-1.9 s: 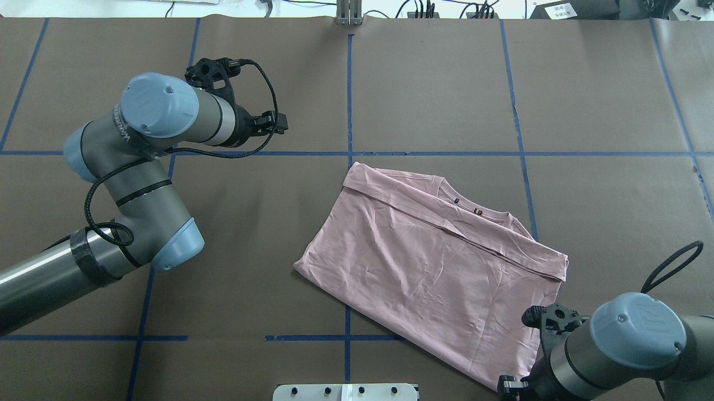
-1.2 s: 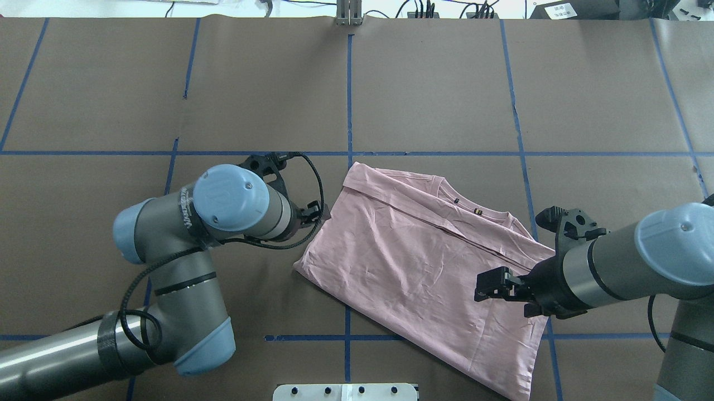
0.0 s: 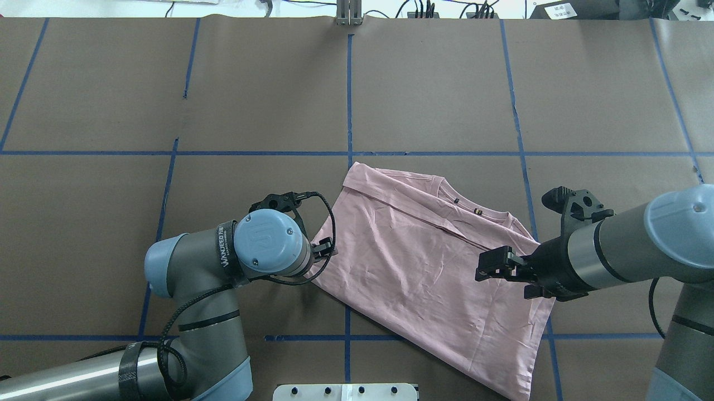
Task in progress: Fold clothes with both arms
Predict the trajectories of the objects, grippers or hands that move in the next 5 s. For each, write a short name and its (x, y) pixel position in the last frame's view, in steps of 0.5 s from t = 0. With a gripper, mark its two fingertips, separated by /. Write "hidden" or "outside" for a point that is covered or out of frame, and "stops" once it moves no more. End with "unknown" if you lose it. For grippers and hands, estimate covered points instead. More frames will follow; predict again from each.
pink shirt: (437, 271) (437, 271) (435, 269) (412, 256) (387, 238) (361, 210) (355, 195) stops
robot's left gripper: (284, 268)/(323, 255) (288, 269)/(319, 259) (304, 264)/(306, 264) (294, 234)/(295, 233) (275, 159)/(276, 159) (288, 102)/(289, 101) (305, 83)/(306, 83) (300, 75)/(316, 72) (278, 118)/(313, 108) (269, 209)/(307, 193) (263, 277)/(302, 257)
robot's right gripper: (478, 276)/(523, 292) (478, 275)/(523, 291) (479, 273)/(524, 289) (479, 271)/(523, 287) (483, 256)/(526, 274) (486, 248)/(529, 266) (485, 246)/(529, 264) (484, 239)/(527, 258) (481, 233)/(524, 251) stops

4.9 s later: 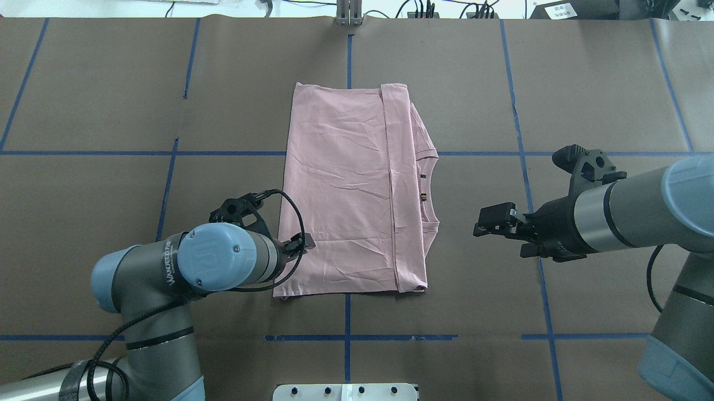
robot's left gripper: (263, 269)/(303, 249) (261, 295)/(300, 275) (261, 298)/(300, 278) (269, 296)/(299, 281) (283, 291)/(290, 288) (290, 286)/(291, 285) (292, 284)/(293, 283) stops
robot's right gripper: (477, 231)/(519, 250) (478, 228)/(521, 247) (478, 226)/(521, 246) (480, 224)/(522, 243) (481, 223)/(523, 243) (477, 226)/(520, 246) (444, 241)/(488, 260) (399, 254)/(438, 277) (388, 259)/(425, 282) stops

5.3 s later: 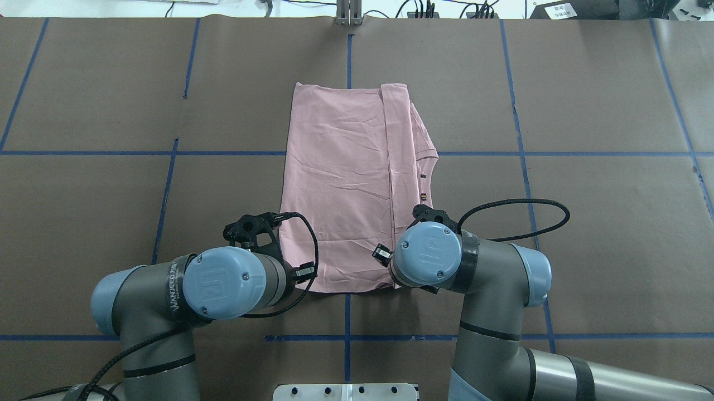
pink shirt: (354, 190) (354, 190) (353, 192) (350, 203) (347, 215) (344, 224) (349, 208) (353, 191) (357, 170) (360, 150) (360, 150)
robot's left gripper: (292, 279)/(293, 279) (292, 279)/(293, 279) (292, 280)/(293, 280) (287, 289)/(288, 289) (283, 327)/(284, 327) (281, 310)/(282, 309) (283, 272)/(284, 271) (284, 231)/(284, 231) (279, 151)/(284, 148) (257, 123)/(282, 109) (234, 109)/(271, 93)
robot's right gripper: (395, 268)/(409, 277) (399, 271)/(401, 272) (395, 267)/(397, 268) (394, 271)/(396, 273) (389, 297)/(392, 298) (395, 287)/(398, 288) (403, 257)/(405, 258) (400, 210)/(402, 212) (385, 128)/(387, 129) (388, 77)/(410, 92) (418, 52)/(453, 68)

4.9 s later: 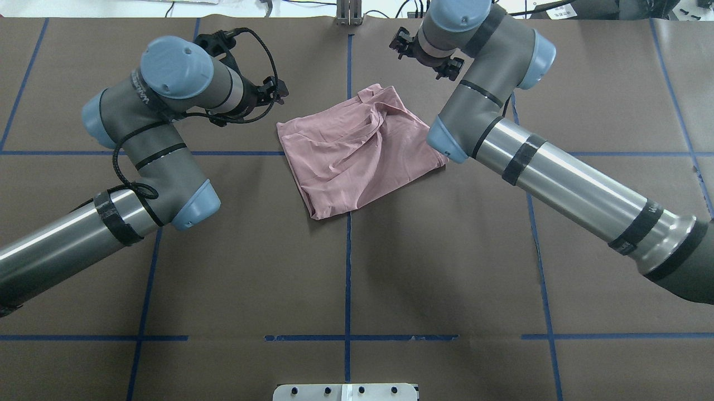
robot's left gripper: (242, 115)/(278, 99) (163, 77)/(203, 67) (31, 66)/(78, 69) outside outside outside outside outside outside outside outside
robot's right gripper: (406, 55)/(440, 73) (509, 47)/(550, 52) (639, 89)/(682, 82) outside outside outside outside outside outside stops

